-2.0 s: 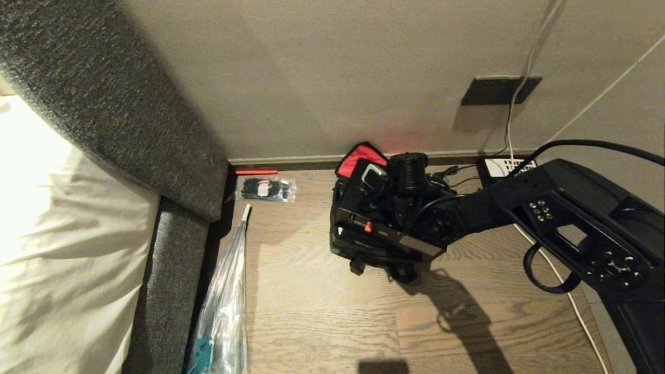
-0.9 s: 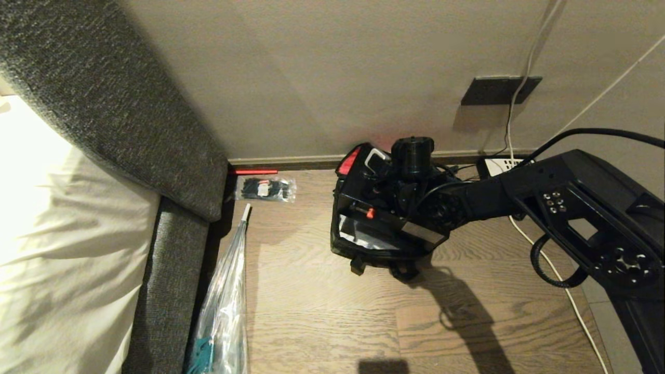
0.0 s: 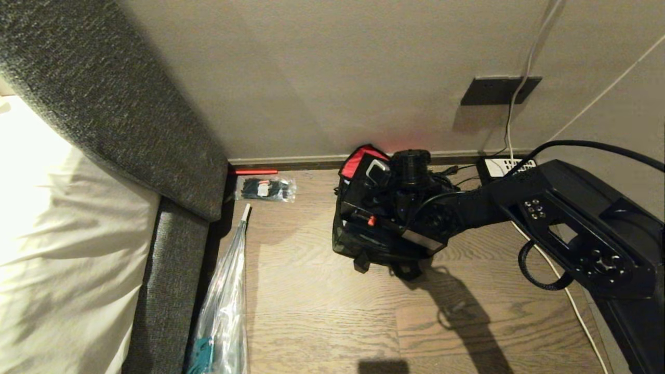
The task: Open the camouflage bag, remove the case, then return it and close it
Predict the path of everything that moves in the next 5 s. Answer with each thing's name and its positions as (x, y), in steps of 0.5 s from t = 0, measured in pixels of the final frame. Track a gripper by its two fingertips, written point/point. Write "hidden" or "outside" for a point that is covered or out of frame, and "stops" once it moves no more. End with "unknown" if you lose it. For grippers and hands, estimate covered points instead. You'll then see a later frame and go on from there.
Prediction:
black case with handle: (395, 209) (387, 212) (382, 216) (381, 219) stops
robot's right gripper: (407, 171)/(410, 168) (395, 172)/(397, 168) (388, 175)/(391, 171) (387, 184)/(389, 181) (384, 195)/(390, 185) (384, 202)/(399, 178) (404, 201)/(433, 174) (416, 214)/(456, 208) (410, 214)/(444, 218) (424, 226)/(460, 232) (429, 234)/(466, 241)

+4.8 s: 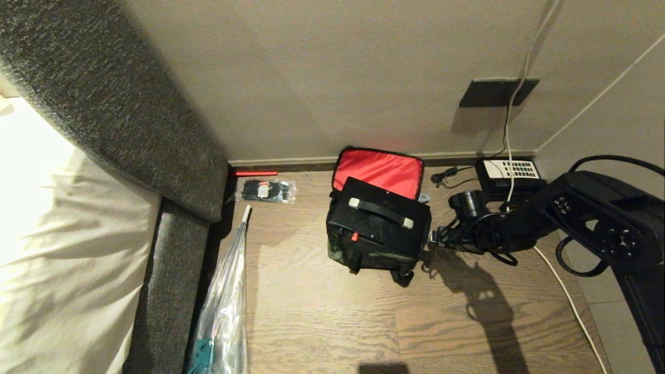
robot's right gripper: (430, 235)/(467, 241) (428, 232)/(464, 240) (424, 233)/(459, 243) (423, 231)/(458, 242) (423, 237)/(457, 248) (421, 236)/(454, 247) (427, 236)/(443, 240) (436, 236)/(437, 236) (438, 223)/(439, 223) (438, 229)/(439, 229) (426, 230)/(446, 235)

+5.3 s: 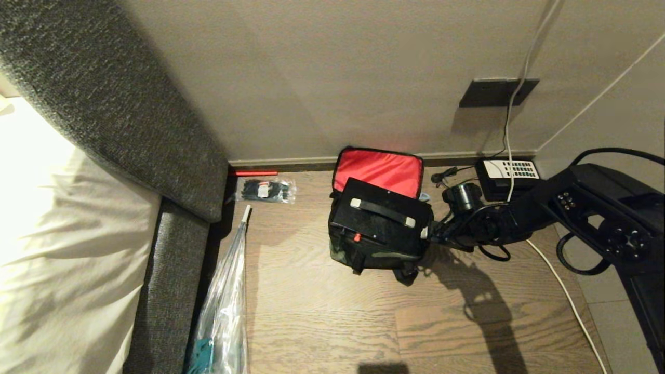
black case with handle: (381, 222) (381, 222) (381, 222) (377, 221) (375, 219) (378, 221) (381, 222) (384, 220) (390, 221) (397, 225) (402, 229)
camouflage bag with red lining: (379, 214) (379, 214) (379, 214) (376, 213) (373, 212) (376, 213) (380, 214) (386, 215) (394, 217) stops
robot's right gripper: (421, 232)/(448, 239) (423, 237)/(455, 245) (423, 241)/(458, 249) (421, 239)/(455, 248) (413, 236)/(446, 244) (417, 239)/(434, 242) (429, 239)/(431, 240) (437, 227)/(438, 227) (443, 231)/(444, 231) (443, 230)/(452, 231) (440, 249)/(468, 247)

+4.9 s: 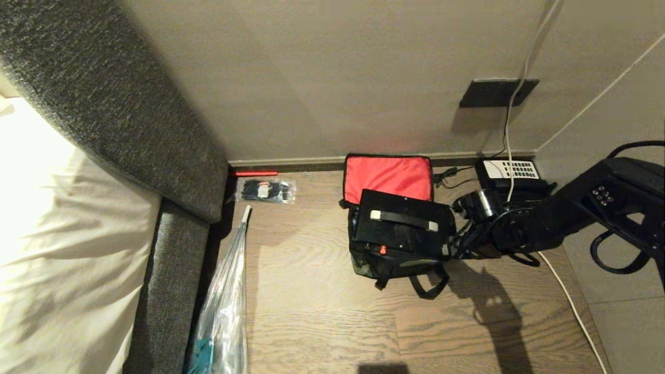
robot's right gripper: (443, 249)/(470, 248) (415, 248)/(448, 244) (389, 252)/(425, 244) (378, 261)/(414, 245) (394, 296)/(419, 261) (386, 283)/(407, 246) (362, 276)/(382, 241) (369, 280)/(386, 245) (380, 280)/(397, 247) (384, 280)/(401, 247) (393, 288)/(409, 255)

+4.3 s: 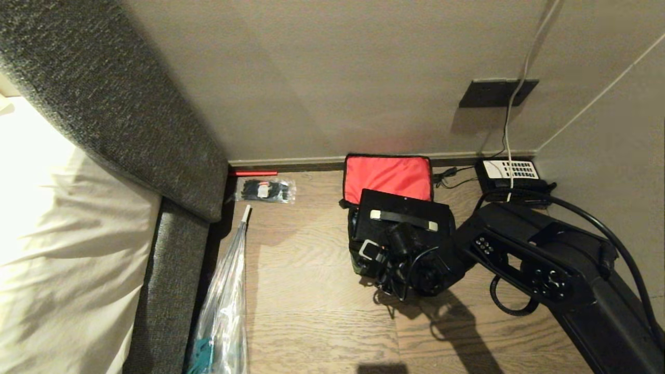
robot's right gripper: (382, 280)/(398, 247) (387, 282)/(404, 250) (392, 288)/(409, 255) (393, 285)/(411, 252) (395, 284)/(412, 252) (392, 274)/(412, 244) (395, 276)/(415, 246) (398, 273)/(418, 244) (405, 266)/(416, 251) (409, 256)/(410, 255) (416, 244)/(416, 243)

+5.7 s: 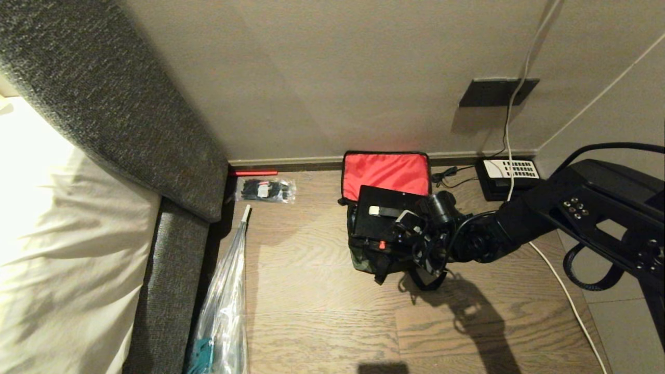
robot's right gripper: (424, 247)/(424, 247) (401, 250)/(402, 249) (388, 251)/(389, 250) (404, 264)/(405, 263) (433, 292)/(433, 291) (478, 312)/(478, 311) (507, 302)/(507, 302) (551, 305)/(553, 304) outside outside outside

